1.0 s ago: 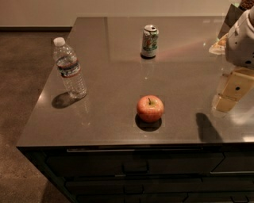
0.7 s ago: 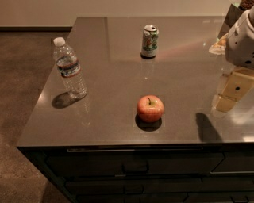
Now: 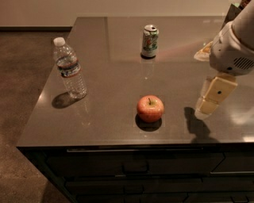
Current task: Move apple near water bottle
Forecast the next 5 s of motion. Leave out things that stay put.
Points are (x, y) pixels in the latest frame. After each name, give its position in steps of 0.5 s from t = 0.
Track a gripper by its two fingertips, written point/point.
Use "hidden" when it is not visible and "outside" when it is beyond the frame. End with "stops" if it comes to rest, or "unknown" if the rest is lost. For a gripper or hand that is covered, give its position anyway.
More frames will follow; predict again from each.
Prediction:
red apple: (150, 109) (150, 109) (150, 109) (150, 109) (150, 109) (146, 103) (143, 97) (135, 91) (120, 82) (109, 83) (99, 83)
robot gripper: (200, 117)/(196, 57) (187, 123)/(182, 67) (176, 127)/(170, 73) (166, 130)/(160, 78) (157, 134)/(150, 82) (149, 124)/(144, 83) (141, 115)/(137, 83) (130, 106)/(127, 80) (115, 95)/(114, 72) (104, 95)/(104, 72) (93, 95)/(94, 73)

